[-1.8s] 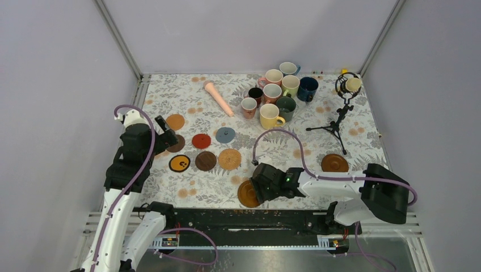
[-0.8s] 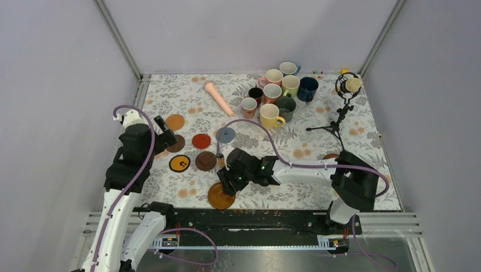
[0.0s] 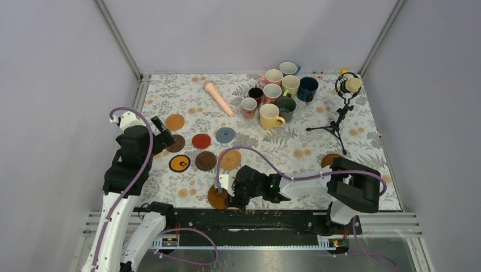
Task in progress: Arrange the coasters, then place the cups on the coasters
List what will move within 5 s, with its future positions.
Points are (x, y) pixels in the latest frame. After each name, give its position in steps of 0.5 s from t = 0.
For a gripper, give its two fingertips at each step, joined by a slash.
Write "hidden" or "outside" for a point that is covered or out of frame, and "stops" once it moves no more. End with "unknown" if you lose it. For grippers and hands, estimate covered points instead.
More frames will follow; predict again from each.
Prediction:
brown wooden saucer coaster: (221, 195) (221, 196) (220, 196) (216, 194) (212, 192) (210, 191) (209, 189) stops
robot's left gripper: (146, 143)/(168, 131) (146, 143)/(168, 131) (144, 144)/(167, 131) (143, 146)/(166, 133) (143, 146)/(165, 133) (143, 146)/(165, 133) (143, 146)/(165, 133) (144, 146)/(166, 133) (145, 146)/(167, 133) (155, 144)/(178, 134) (160, 143)/(182, 134)
robot's right gripper: (229, 205)/(229, 192) (223, 203)/(224, 190) (215, 201)/(216, 189) (207, 198)/(208, 186) (200, 191)/(202, 179) (201, 184)/(203, 172) (202, 181)/(205, 170) (206, 179)/(208, 167) (245, 159)/(257, 154) (310, 155)/(327, 162) (320, 157)/(335, 166)

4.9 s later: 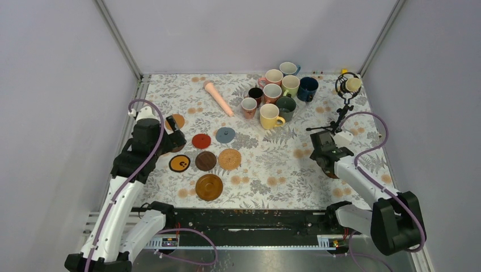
dark brown wooden saucer coaster: (334, 166) (332, 167) (306, 169) (266, 189) (245, 192) (238, 190) (236, 189) stops
robot's right gripper: (320, 157)/(335, 166) (313, 158)/(324, 164) (290, 160)/(297, 164) (249, 182)/(257, 184) (227, 186)/(234, 186) (221, 183)/(228, 183) (221, 182)/(228, 182) (225, 181)/(234, 180) (232, 186)/(240, 186) (229, 183)/(237, 182) (227, 179)/(235, 177)

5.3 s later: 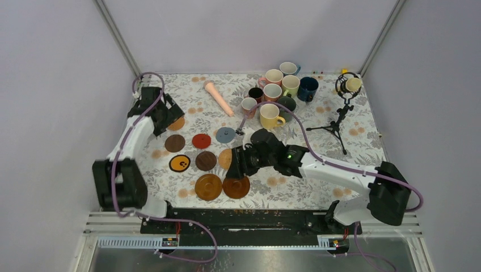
plain light orange coaster: (175, 122) (174, 123) (172, 125) (169, 128) (161, 141) (152, 153) (152, 154) (153, 155) (158, 162) (158, 163) (158, 167)
robot's left gripper: (165, 129)/(181, 116) (159, 120)/(166, 114) (162, 126)/(167, 122) (155, 134)/(159, 131) (149, 160)/(153, 156) (142, 145)/(146, 138) (144, 129)/(147, 124) (146, 143)/(149, 139) (143, 156)/(147, 152) (152, 149)/(155, 144) (155, 159)/(159, 154)
robot's right gripper: (227, 176)/(235, 172) (235, 174)/(243, 168) (237, 174)/(245, 168) (242, 176)/(250, 170) (247, 176)/(255, 171) (254, 178)/(261, 172) (257, 175)/(265, 168) (258, 175)/(267, 168) (263, 176)/(271, 168) stops

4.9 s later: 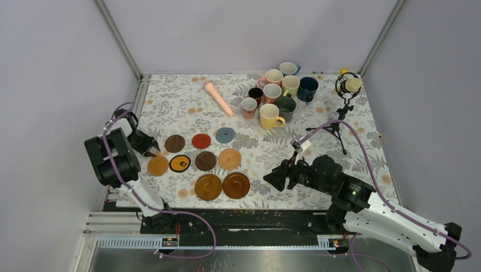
plain light orange coaster: (158, 166) (159, 179) (160, 180) (162, 180) (170, 183) (177, 185) stops
robot's left gripper: (155, 155)/(158, 151) (155, 171)/(159, 166) (142, 171)/(148, 165) (151, 175)/(155, 168) (160, 179)/(164, 173) (166, 181)/(169, 176) (167, 183)/(170, 177) (167, 184)/(170, 179) (174, 164)/(179, 157) (178, 129)/(194, 116) (177, 132)/(197, 127)
robot's right gripper: (264, 176)/(272, 170) (264, 176)/(272, 169) (266, 176)/(274, 169) (269, 175)/(278, 167) (273, 172)/(285, 163) (274, 172)/(285, 163) (276, 171)/(287, 162) (277, 171)/(288, 162) (277, 171)/(289, 162) (275, 166)/(290, 160) (272, 137)/(286, 132)

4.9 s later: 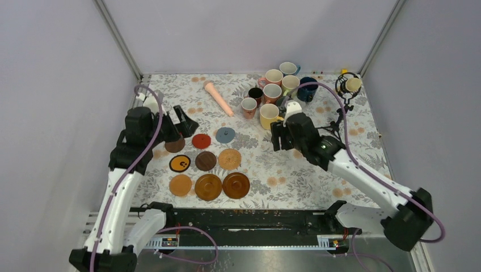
yellow mug: (271, 116) (271, 116) (271, 116) (271, 116) (270, 116) (270, 116) (271, 118) (265, 126) (245, 140) (229, 151) (222, 162)
robot's left gripper: (178, 128)/(198, 123) (167, 140)/(189, 134) (161, 141)/(184, 133) (159, 142)/(182, 134) (158, 143)/(181, 134) (158, 143)/(180, 134) (158, 142)/(180, 133) (172, 141)/(191, 134) (205, 139)/(219, 134) (210, 146)/(223, 142) (211, 158)/(212, 157)
robot's right gripper: (272, 139)/(287, 135) (274, 124)/(286, 120) (274, 121)/(285, 115) (275, 123)/(285, 117) (274, 121)/(282, 116) (276, 122)/(280, 119) (277, 121)/(279, 120) (274, 128)/(276, 127) (245, 148)/(247, 146) (238, 153)/(239, 151) (228, 160)/(230, 157)

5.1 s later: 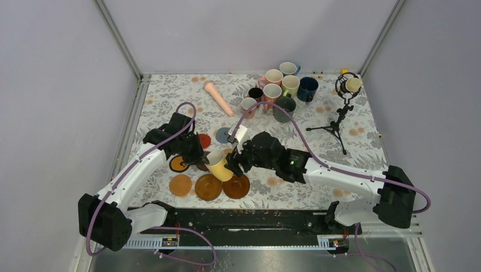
yellow mug: (220, 165) (185, 155) (169, 141) (171, 132) stops
robot's left gripper: (207, 162)/(208, 162) (165, 157)/(165, 157) (153, 146)/(154, 145) (156, 134)/(157, 133) (156, 133)/(157, 133) (157, 134)/(158, 133) (158, 137)/(159, 136) (151, 136)/(166, 124) (162, 138)/(181, 127) (168, 147)/(189, 139) (167, 146)/(189, 139)
robot's right gripper: (225, 165)/(233, 151) (238, 164)/(253, 147) (241, 164)/(257, 148) (242, 164)/(258, 148) (245, 163)/(262, 147) (246, 163)/(262, 147) (247, 163)/(263, 146) (252, 156)/(270, 143) (273, 118)/(285, 116) (285, 108)/(295, 112) (286, 108)/(296, 113)

